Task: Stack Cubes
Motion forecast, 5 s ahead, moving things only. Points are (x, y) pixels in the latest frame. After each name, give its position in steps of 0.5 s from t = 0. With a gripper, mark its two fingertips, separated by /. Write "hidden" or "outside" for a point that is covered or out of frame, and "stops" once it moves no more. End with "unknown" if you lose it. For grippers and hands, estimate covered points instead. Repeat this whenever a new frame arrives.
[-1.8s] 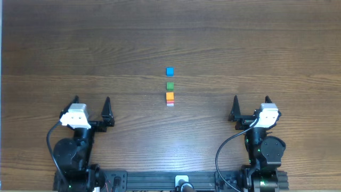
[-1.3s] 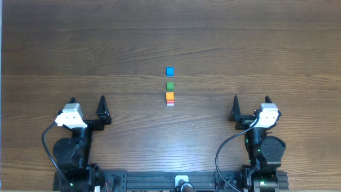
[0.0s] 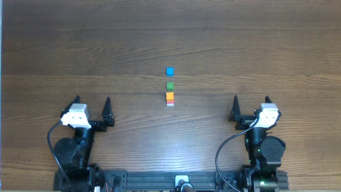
right gripper: (235, 95)/(267, 96) (235, 95)/(267, 96) (236, 95)/(267, 95) (235, 95)/(269, 92) (223, 90)/(257, 86) (193, 81)/(225, 77) (163, 71)/(193, 68) (161, 77)/(191, 75) (158, 83)/(188, 81) (158, 87)/(187, 85) (160, 87)/(187, 86)

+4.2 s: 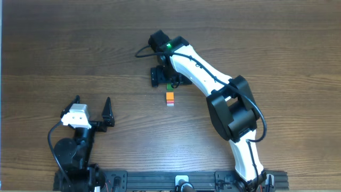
right gripper: (157, 86)/(186, 84) (159, 87)/(187, 85) (161, 87)/(186, 86) (162, 88)/(186, 87) (162, 88)/(185, 87) (164, 88)/(183, 87) (166, 88)/(180, 87) (168, 87)/(176, 87) (168, 87)/(176, 87) (169, 87)/(177, 87) (167, 87)/(175, 86)

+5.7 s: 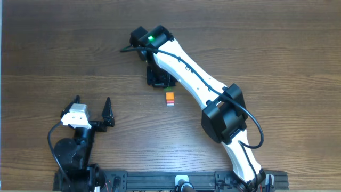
right gripper: (163, 86)/(170, 85) (166, 91)/(174, 91) (168, 95)/(176, 95) (169, 96)/(177, 96) (169, 96)/(177, 96) stops

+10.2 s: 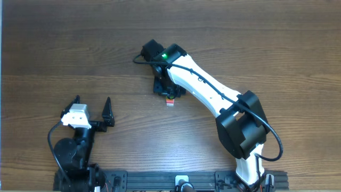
right gripper: (166, 94)/(174, 95) (162, 94)/(177, 96) (159, 94)/(181, 96) (159, 88)/(184, 89) (160, 78)/(187, 76) (161, 70)/(188, 67) (160, 72)/(187, 69) (160, 74)/(186, 71) (160, 73)/(185, 71) (163, 73)/(182, 71) (165, 72)/(177, 71)

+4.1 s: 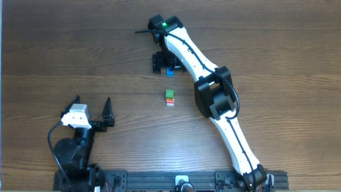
blue cube: (170, 72) (170, 72) (170, 72) (170, 72) (171, 72) (172, 70) (176, 67) (171, 71) (168, 73) hidden hidden
right gripper: (160, 73)/(185, 71) (163, 73)/(181, 71) (166, 72)/(176, 71) (167, 72)/(175, 71) (167, 72)/(175, 71) (168, 70)/(176, 70) (172, 67)/(180, 67) (166, 71)/(175, 71) (167, 76)/(175, 77) (170, 84)/(178, 85) (168, 88)/(176, 89)

